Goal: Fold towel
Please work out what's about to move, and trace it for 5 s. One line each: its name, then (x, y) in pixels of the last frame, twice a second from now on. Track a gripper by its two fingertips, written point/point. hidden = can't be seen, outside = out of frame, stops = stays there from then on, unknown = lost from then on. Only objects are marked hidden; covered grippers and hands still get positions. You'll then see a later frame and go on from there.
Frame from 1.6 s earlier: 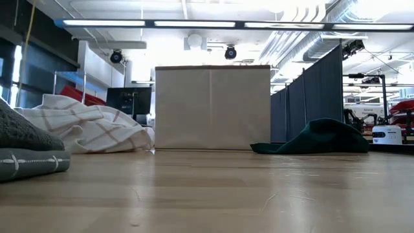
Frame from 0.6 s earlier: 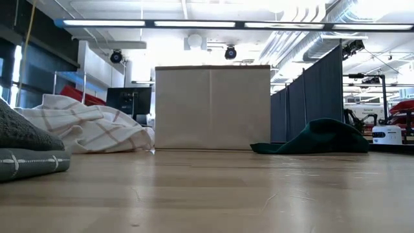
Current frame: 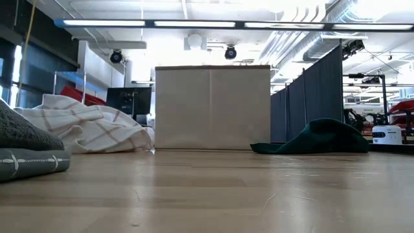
robot's left gripper: outside outside outside outside outside (5, 13)/(16, 6) (138, 46)/(139, 46) (194, 59)/(194, 59) (129, 36)/(129, 36) (57, 43)/(58, 42) (33, 89)/(38, 88)
robot's right gripper: outside outside outside outside outside outside (362, 49)/(362, 49) (327, 32)/(327, 32) (321, 46)/(321, 46) (310, 53)/(310, 53) (314, 54)/(314, 54)

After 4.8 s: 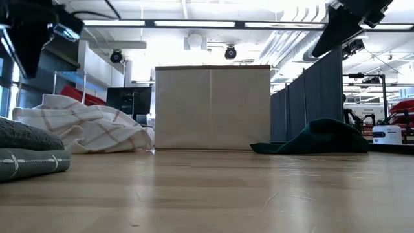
white checkered towel: (83, 127) (85, 125) (86, 123) (103, 111) (148, 94) (210, 111) (243, 133) (235, 133) (230, 133) stops
robot's left gripper: (32, 71)/(34, 69) (36, 104)/(42, 106) (37, 115)/(41, 115) (80, 27)/(80, 27) outside outside outside outside outside outside outside
robot's right gripper: (313, 55)/(313, 55) (316, 55)/(316, 55) (316, 56)/(316, 56) (316, 56)/(316, 56) (311, 51)/(311, 51) (311, 50)/(311, 50) (309, 48)/(309, 48) outside outside outside outside

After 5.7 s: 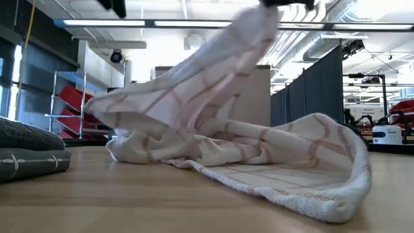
white checkered towel: (241, 133) (265, 137) (275, 139) (285, 141) (288, 139) (282, 136) (259, 128) (259, 130) (260, 131) stops
robot's left gripper: (125, 10)/(112, 1) (137, 66)/(123, 61) (183, 83)/(178, 73) (184, 94)/(188, 96) (173, 93)/(180, 91) (199, 118)/(210, 106) (172, 125)/(181, 124) (146, 118)/(153, 119) (138, 125)/(131, 131) (150, 134)/(143, 137) (145, 147)/(140, 150)
robot's right gripper: (260, 11)/(260, 11) (334, 44)/(334, 44) (351, 51)/(351, 51) (363, 51)/(363, 51) (361, 24)/(361, 24) (357, 20)/(357, 20) (356, 19)/(356, 19) (356, 19)/(356, 19) (355, 36)/(355, 36) (362, 42)/(362, 42) (362, 42)/(362, 42)

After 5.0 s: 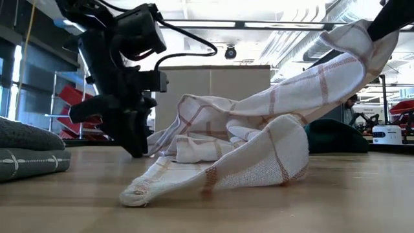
white checkered towel: (262, 133) (246, 120) (230, 116) (213, 143) (217, 159) (234, 159) (234, 159) (221, 139) (207, 118) (229, 112) (249, 106)
robot's left gripper: (145, 147)/(140, 150) (127, 106)/(127, 106) outside (34, 77)/(34, 77) (43, 125)/(43, 125) (72, 121)/(72, 121) (69, 121)/(69, 121) (73, 120)/(73, 120) outside outside outside
robot's right gripper: (362, 42)/(362, 42) (354, 33)/(354, 33) outside (337, 83)/(337, 83) (354, 118)/(350, 120) (386, 93)/(350, 97) (404, 173)/(350, 151) (352, 155)/(349, 154) outside outside outside

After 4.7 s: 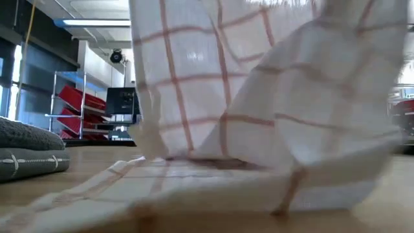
white checkered towel: (247, 113) (250, 102) (252, 91) (250, 101) (248, 111) (249, 123) (260, 137) (267, 142) (266, 142) (262, 142) (251, 151)
robot's left gripper: outside outside outside outside outside outside outside outside outside (169, 15)/(169, 15) (158, 17)/(158, 17)

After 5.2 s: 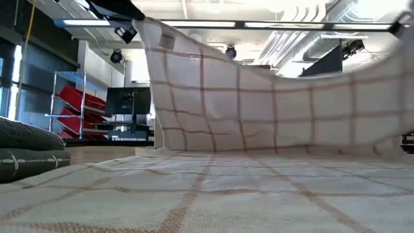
white checkered towel: (246, 157) (226, 167) (225, 144) (221, 126) (212, 126) (223, 176) (226, 189) (226, 189) (227, 189) (228, 189) (233, 186)
robot's left gripper: (147, 14)/(147, 14) (102, 47)/(102, 47) outside outside outside outside (79, 60)/(48, 7) (48, 77)/(19, 46) outside outside (18, 174)/(18, 174)
robot's right gripper: outside outside outside outside outside outside outside outside outside (408, 165)/(408, 165) (397, 161)/(397, 161)

